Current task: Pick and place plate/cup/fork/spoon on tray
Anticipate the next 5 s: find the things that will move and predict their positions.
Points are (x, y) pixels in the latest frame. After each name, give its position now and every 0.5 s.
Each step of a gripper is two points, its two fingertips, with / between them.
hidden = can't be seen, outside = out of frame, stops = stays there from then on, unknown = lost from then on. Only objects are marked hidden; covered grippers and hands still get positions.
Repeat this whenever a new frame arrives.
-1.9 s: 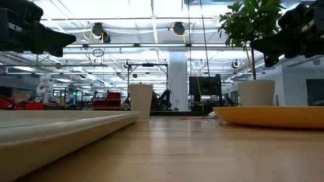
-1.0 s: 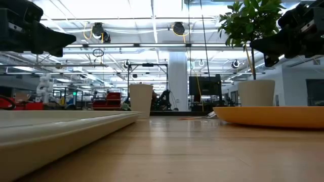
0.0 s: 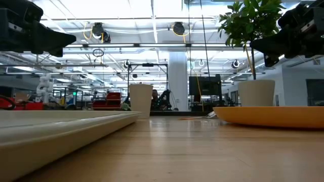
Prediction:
beige cup: (141, 101) (141, 101) (141, 101) (141, 101) (141, 101) (141, 101) (141, 101) (141, 101) (141, 101) (145, 96) (142, 79)
robot's left gripper: (75, 39)/(75, 39) (75, 38)/(75, 37) (75, 37)/(75, 37) (75, 38)/(75, 37) (76, 39)/(75, 39) (77, 45)/(76, 44) (79, 54)/(79, 53) (80, 56)/(79, 55) (80, 56)/(80, 56) (82, 38)/(82, 38) (97, 16)/(92, 10)
robot's right gripper: (248, 52)/(248, 52) (254, 28)/(254, 28) outside outside outside (147, 42)/(147, 42) (140, 64)/(141, 64) (137, 74)/(138, 74) (139, 87)/(140, 86) (143, 85)/(143, 85) (140, 62)/(140, 62)

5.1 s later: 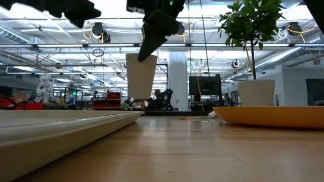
beige cup: (141, 75) (136, 67) (129, 61) (129, 63) (122, 72) (119, 73) (117, 75) (117, 74) (120, 90) (119, 95) (119, 95)
robot's left gripper: (103, 15)/(95, 8) (119, 24)/(107, 25) (124, 34)/(112, 40) (117, 41)/(113, 43) (108, 48)/(107, 48) (106, 48)/(106, 48) (102, 51)/(102, 52) (108, 54)/(108, 54) (114, 73)/(113, 73) (116, 75)/(115, 75) (119, 60)/(114, 61)
robot's right gripper: (139, 59)/(139, 59) (137, 49)/(137, 49) (131, 42)/(131, 42) (132, 42)/(132, 42) (127, 51)/(126, 51) (122, 54)/(119, 51) (143, 13)/(138, 11) (202, 12)/(195, 14) (226, 45)/(220, 50) (241, 29)/(231, 41) (276, 41)/(260, 54)

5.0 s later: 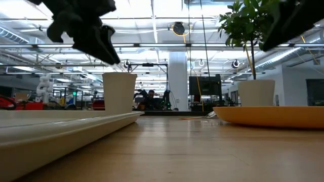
orange plate: (276, 116) (276, 116) (276, 116) (274, 116) (270, 116) (266, 114) (258, 90) (247, 55) (240, 45) (225, 32) (158, 29)
robot's left gripper: (119, 60)/(114, 61) (129, 1)/outside outside outside outside outside outside outside outside outside outside
robot's right gripper: (276, 41)/(260, 54) (290, 95)/(276, 95) (284, 111)/(276, 109) (281, 118)/(280, 117) (287, 119)/(285, 118) (275, 121)/(272, 120) (274, 70)/(274, 70) (285, 9)/(285, 9) outside outside outside

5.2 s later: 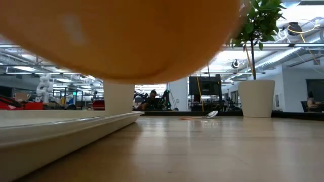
orange plate: (119, 31) (50, 51) (49, 71) (49, 91) (48, 111) (48, 114) stops
robot's left gripper: outside outside outside outside outside outside outside outside outside (118, 0)/outside (121, 3)/outside

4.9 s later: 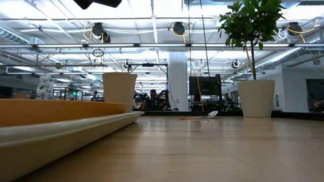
fork with orange handle: hidden hidden (291, 85) (269, 34) (255, 18) (247, 16) (247, 16) (229, 20) (198, 28) (192, 26) (191, 23)
robot's left gripper: (121, 3)/outside (124, 5)/outside (157, 6)/outside outside (224, 3)/outside (229, 8)/outside outside outside (206, 13)/(206, 13) (204, 12)/(204, 12) (203, 2)/(203, 1)
robot's right gripper: outside outside (296, 87)/(296, 87) (231, 17)/(231, 17) outside outside outside outside outside outside outside

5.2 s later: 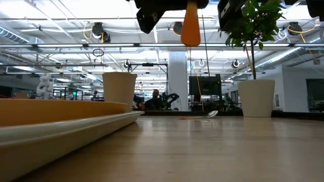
fork with orange handle: (191, 21) (197, 24) (200, 24) (198, 22) (193, 25) (168, 9) (109, 9) (50, 9) hidden hidden hidden
robot's left gripper: (205, 4)/outside (194, 12)/outside outside outside (203, 11)/(206, 9) outside outside (95, 2)/(94, 0) outside outside outside

